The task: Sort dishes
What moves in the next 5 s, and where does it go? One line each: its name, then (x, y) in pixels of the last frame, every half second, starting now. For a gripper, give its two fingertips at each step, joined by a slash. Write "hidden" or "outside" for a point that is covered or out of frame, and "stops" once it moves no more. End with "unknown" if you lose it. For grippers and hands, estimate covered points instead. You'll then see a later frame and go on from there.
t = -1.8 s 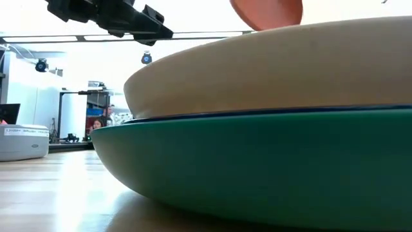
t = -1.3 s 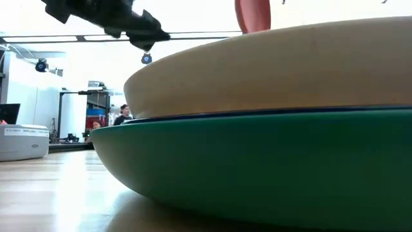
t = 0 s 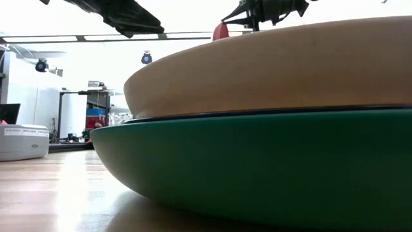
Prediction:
robot's left gripper: (163, 30)/(160, 24) (160, 44)/(158, 40) (160, 45)/(158, 42) (160, 44)/(159, 41) stops
robot's right gripper: (221, 24)/(221, 24) (214, 51)/(214, 51) (215, 59)/(215, 59) (217, 63)/(217, 63) (218, 64)/(217, 62) (217, 68)/(213, 61) (221, 50)/(219, 44) (226, 29)/(226, 29) (221, 60)/(221, 60) (216, 66)/(216, 66) (229, 52)/(229, 52)

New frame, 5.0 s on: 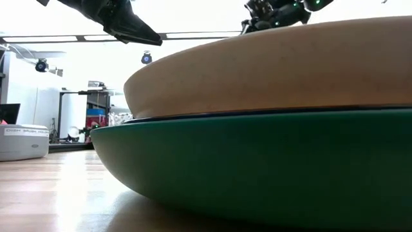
robot's left gripper: (162, 43)/(160, 39) (162, 41)/(161, 37) (163, 41)/(161, 37) (170, 45)/(169, 42) (171, 42)/(170, 39) (182, 17)/(182, 12) (216, 31)/(216, 31) (239, 61)/(239, 61) (245, 91)/(245, 91) (241, 100)/(241, 99) (242, 112)/(246, 111)
robot's right gripper: (227, 50)/(227, 50) (247, 80)/(247, 80) (255, 100)/(256, 101) (255, 113)/(259, 115) (244, 113)/(248, 112) (262, 68)/(263, 69) (282, 76)/(282, 76) (292, 105)/(292, 105) (291, 111)/(291, 111) (291, 117)/(291, 117) (292, 119)/(292, 119)

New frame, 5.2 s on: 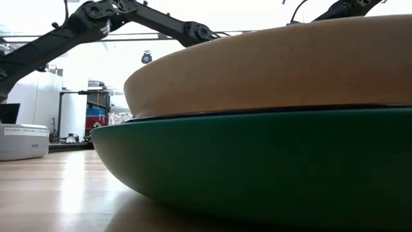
robot's left gripper: (243, 115)/(248, 113) (244, 119)/(250, 116) (251, 115)/(257, 110) (251, 115)/(256, 110) (249, 117)/(255, 112) (243, 103)/(241, 100) (242, 108)/(238, 106) (215, 72)/(210, 69) (192, 55)/(188, 50) (193, 77)/(189, 74) (205, 81)/(202, 80)
robot's right gripper: (293, 120)/(293, 120) (297, 124)/(297, 124) (288, 122)/(288, 122) (291, 119)/(291, 119) (285, 117)/(285, 117) (278, 100)/(278, 101) (276, 106)/(274, 106) (268, 112)/(267, 111) (268, 111)/(267, 111) (253, 104)/(250, 102) (248, 119)/(248, 117)

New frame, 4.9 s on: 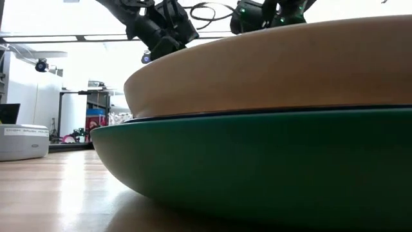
robot's left gripper: (204, 81)/(202, 80) (203, 92)/(200, 92) (203, 93)/(199, 93) (201, 95)/(197, 95) stops
robot's right gripper: (245, 115)/(245, 113) (247, 119)/(249, 116) (252, 123)/(255, 120) (256, 119)/(260, 115) (246, 98)/(249, 99) (245, 109)/(249, 109) (254, 117)/(255, 117) (254, 132)/(254, 132) (256, 116)/(256, 116) (252, 110)/(251, 110) (253, 121)/(251, 124)

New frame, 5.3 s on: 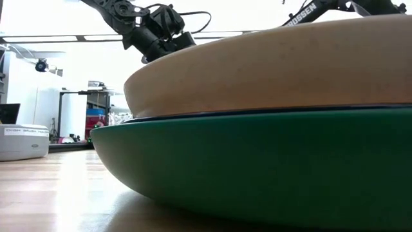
robot's left gripper: (201, 97)/(199, 97) (200, 97)/(198, 98) (203, 94)/(202, 95) (203, 94)/(202, 95) (204, 101)/(203, 102) (206, 99)/(205, 101) (206, 99)/(205, 101) (205, 100)/(204, 102) (210, 76)/(209, 75) (243, 74)/(245, 70) (258, 103)/(262, 101)
robot's right gripper: (261, 115)/(259, 123) (263, 104)/(261, 111) (263, 97)/(265, 100) (255, 97)/(261, 96) (252, 114)/(262, 112) (251, 120)/(261, 116) (264, 125)/(271, 119) (272, 121)/(278, 115) (270, 82)/(275, 80) (284, 68)/(290, 67) (295, 87)/(295, 87)

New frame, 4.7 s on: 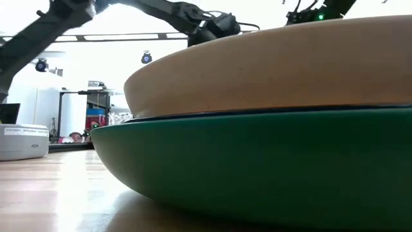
robot's left gripper: (253, 90)/(256, 86) (254, 110)/(256, 108) (261, 110)/(259, 112) (266, 107)/(261, 111) (267, 114)/(262, 119) (269, 118)/(259, 127) (273, 119)/(267, 130) (271, 105)/(268, 115) (272, 99)/(271, 104) (266, 99)/(266, 99) (275, 82)/(275, 82)
robot's right gripper: (288, 73)/(293, 73) (297, 89)/(298, 89) (303, 99)/(303, 99) (306, 92)/(306, 92) (319, 103)/(319, 103) (316, 116)/(316, 116) (315, 116)/(315, 116) (315, 117)/(315, 117) (315, 117)/(315, 117) (315, 116)/(315, 116) (311, 107)/(311, 107)

